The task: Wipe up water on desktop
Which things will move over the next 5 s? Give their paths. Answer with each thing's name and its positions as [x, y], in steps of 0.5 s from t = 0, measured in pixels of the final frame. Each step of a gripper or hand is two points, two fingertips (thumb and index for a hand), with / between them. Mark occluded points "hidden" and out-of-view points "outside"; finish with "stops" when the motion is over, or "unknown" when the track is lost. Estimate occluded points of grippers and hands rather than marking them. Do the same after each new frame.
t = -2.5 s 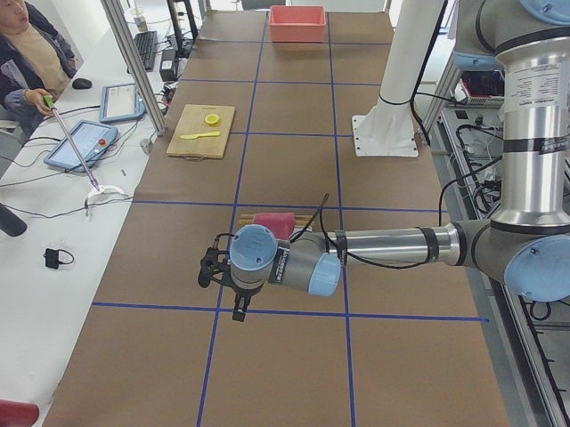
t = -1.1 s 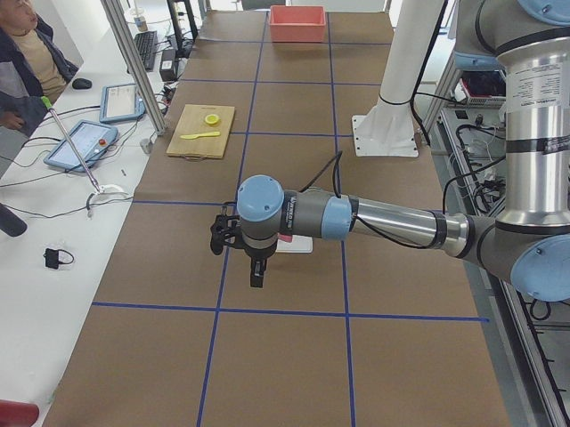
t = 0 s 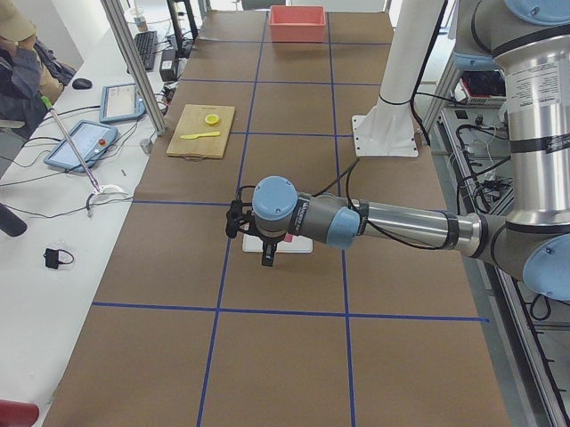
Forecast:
human hand on the left: outside [12, 37]/[11, 31] [22, 37]/[18, 30] [25, 38]/[21, 30] [26, 39]/[23, 32] [32, 44]/[31, 38] [57, 60]/[61, 62] [69, 68]/[76, 73] [73, 69]/[79, 74] stops
human hand on the right: outside outside outside outside outside outside [96, 21]/[102, 18] [86, 25]/[92, 22] [68, 33]/[74, 29] [51, 37]/[56, 33] [43, 35]/[46, 30]
robot's left gripper: [269, 259]/[274, 228] [269, 232]/[272, 206] [275, 228]/[276, 205] [277, 234]/[278, 213] [277, 233]/[278, 216] [277, 231]/[278, 215] [278, 230]/[279, 217] [279, 225]/[279, 221] [277, 223]/[277, 219] [276, 221]/[276, 219] [276, 216]/[276, 216]

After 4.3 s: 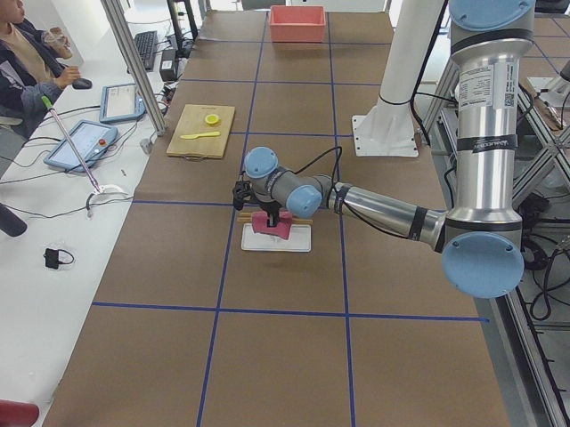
pink cloth: [272, 224] [271, 221] [269, 207] [266, 182] [262, 143] [259, 104] [261, 86] [265, 78] [270, 70] [273, 69] [275, 68]
human hand on the right: [55, 38]/[61, 35] [43, 35]/[46, 30] [43, 33]/[46, 28] [43, 32]/[47, 27] [43, 32]/[47, 27] [44, 32]/[48, 27] [62, 28]/[68, 23] [89, 22]/[97, 18] [117, 17]/[126, 12] [112, 28]/[121, 24] [102, 41]/[110, 39]
robot's left gripper: [276, 221]/[277, 219] [276, 218]/[276, 217] [277, 207]/[277, 206] [262, 166]/[262, 165] [260, 121]/[260, 121] [263, 88]/[263, 87] [260, 63]/[260, 62] [264, 54]/[263, 54] [272, 54]/[271, 53] [275, 53]/[274, 52] [276, 49]/[276, 49]
robot's right gripper: [307, 3]/outside [307, 3]/outside [308, 3]/outside [308, 3]/outside [306, 3]/outside [296, 4]/outside [289, 13]/[281, 11] [284, 32]/[273, 30] [285, 45]/[270, 42] [292, 58]/[276, 54] [294, 65]/[279, 61]

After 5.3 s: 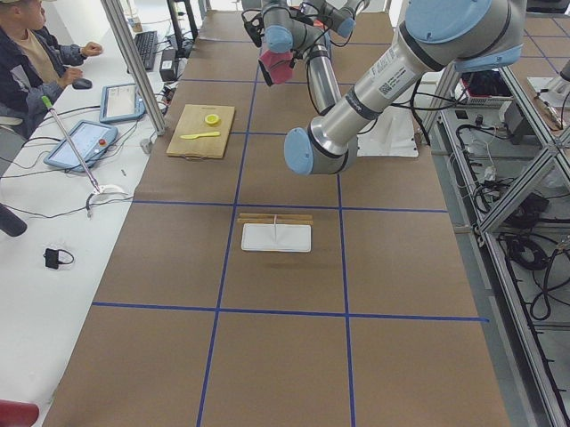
pink cloth: [276, 68] [278, 70] [283, 74] [286, 84] [289, 96] [291, 105] [293, 100] [294, 96] [302, 105] [307, 110] [300, 92]
robot's left gripper: [277, 49]/[276, 48] [277, 50]/[276, 49] [274, 61]/[266, 47] [246, 85]/[238, 65] [235, 95]/[227, 72] [236, 94]/[227, 71] [237, 95]/[228, 72] [227, 124]/[222, 100] [204, 179]/[210, 155] [196, 207]/[207, 183] [196, 208]/[208, 183]
robot's right gripper: [291, 66]/[281, 62] [286, 64]/[286, 64] [286, 64]/[286, 64] [285, 80]/[285, 79] [292, 98]/[291, 98] [295, 82]/[294, 82] [295, 69]/[294, 68] [293, 88]/[292, 88] [307, 110]/[306, 110] [308, 109]/[307, 108] [303, 86]/[303, 85]

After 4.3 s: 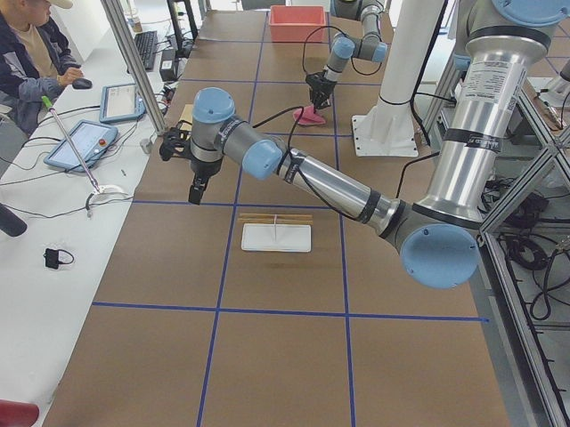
pink cloth: [309, 116] [302, 98] [295, 80] [288, 62] [288, 30] [292, 16] [297, 6] [307, 20] stops
human hand on the left: [77, 69]/[83, 75] [77, 69]/[83, 75] [77, 69]/[83, 75] [77, 69]/[83, 75] [62, 59]/[68, 65] [56, 63]/[62, 68] [51, 70]/[59, 75] outside outside outside outside
robot's left gripper: [196, 204]/[207, 180] [196, 208]/[207, 183] [198, 209]/[210, 184] [202, 213]/[213, 188] [208, 218]/[218, 193] [218, 237]/[228, 211] [220, 240]/[230, 214] [222, 247]/[231, 220] [237, 266]/[245, 239] [244, 289]/[252, 260] [251, 298]/[257, 269]
robot's right gripper: [309, 112]/[309, 112] [304, 93]/[304, 92] [301, 74]/[300, 74] [293, 54]/[293, 53] [294, 21]/[294, 21] [301, 2]/[301, 2] outside outside [297, 1]/outside [292, 4]/outside [291, 4]/outside

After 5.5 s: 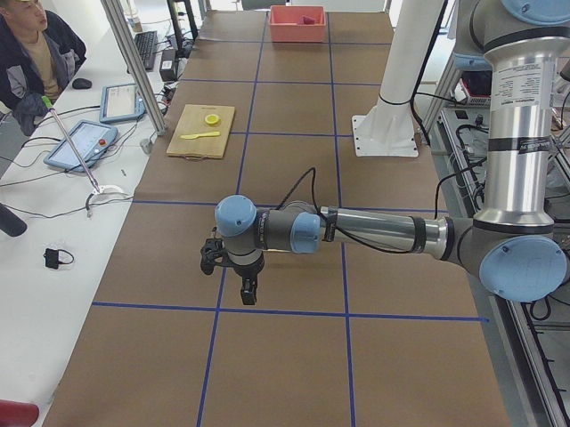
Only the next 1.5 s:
robot's left gripper: [252, 298]/[255, 268] [250, 295]/[253, 265] [250, 293]/[254, 263] [248, 280]/[253, 250]

